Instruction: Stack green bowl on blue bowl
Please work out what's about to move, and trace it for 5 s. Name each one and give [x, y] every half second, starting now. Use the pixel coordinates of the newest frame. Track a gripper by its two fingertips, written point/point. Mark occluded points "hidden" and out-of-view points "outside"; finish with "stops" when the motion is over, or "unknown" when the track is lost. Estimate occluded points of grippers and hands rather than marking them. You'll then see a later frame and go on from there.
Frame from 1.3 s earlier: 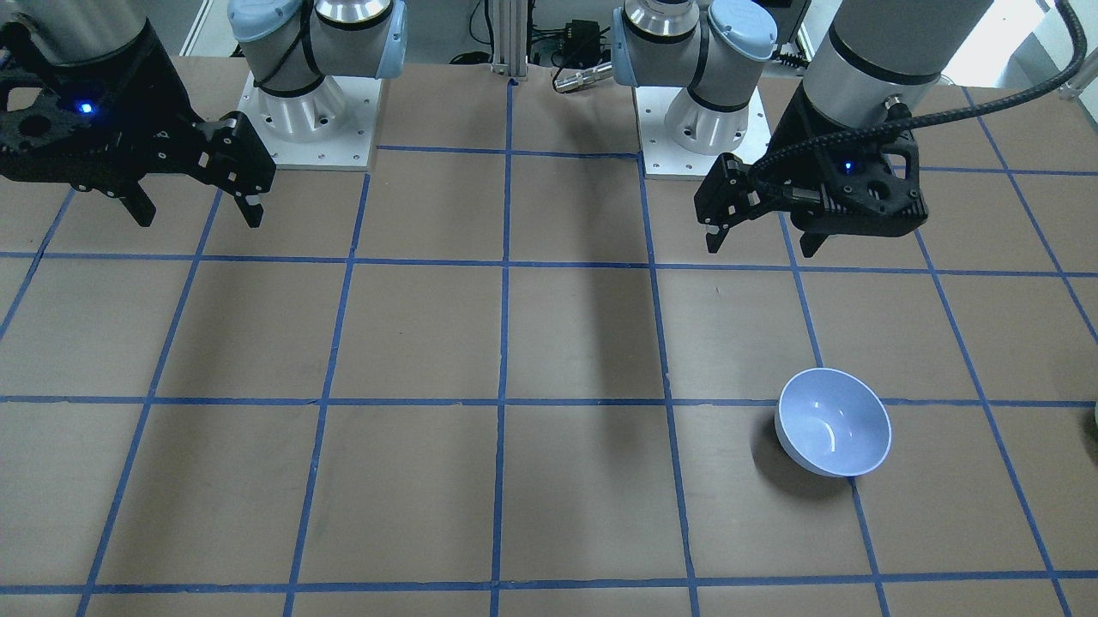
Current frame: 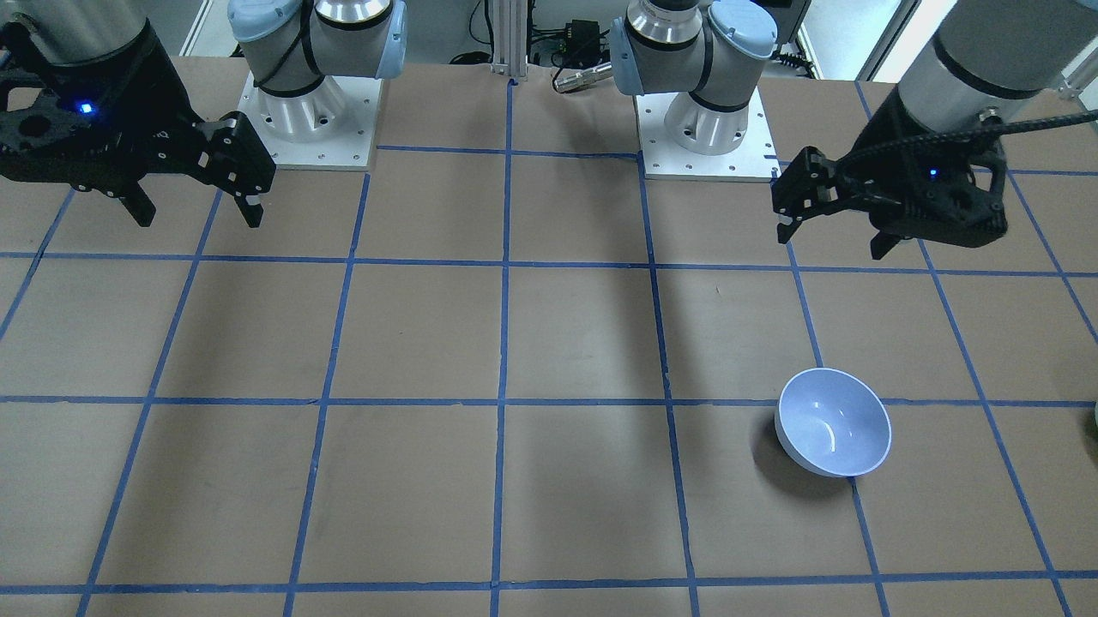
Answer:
robot's left gripper: [870, 253]/[785, 238] [1051, 269]/[973, 235] outside/[1076, 273] outside outside outside outside outside outside outside [1054, 383]/[1051, 377]

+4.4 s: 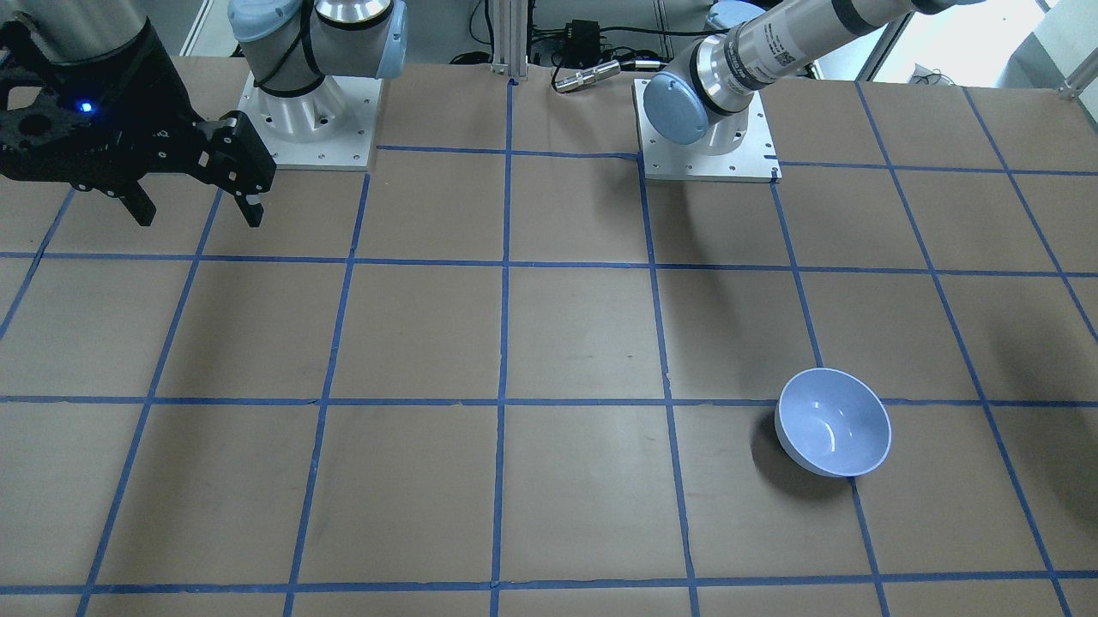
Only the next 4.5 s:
green bowl: hidden hidden [935, 459] [908, 449] [871, 436] [841, 424] stops
robot's left gripper: outside outside/[1096, 376] [937, 403]/[934, 398] [838, 409]/[836, 404] [842, 397]/[839, 392] [843, 398]/[830, 370] [877, 365]/[841, 306] [908, 284]/[843, 232] [819, 254]/[738, 235] [780, 238]/[698, 234]

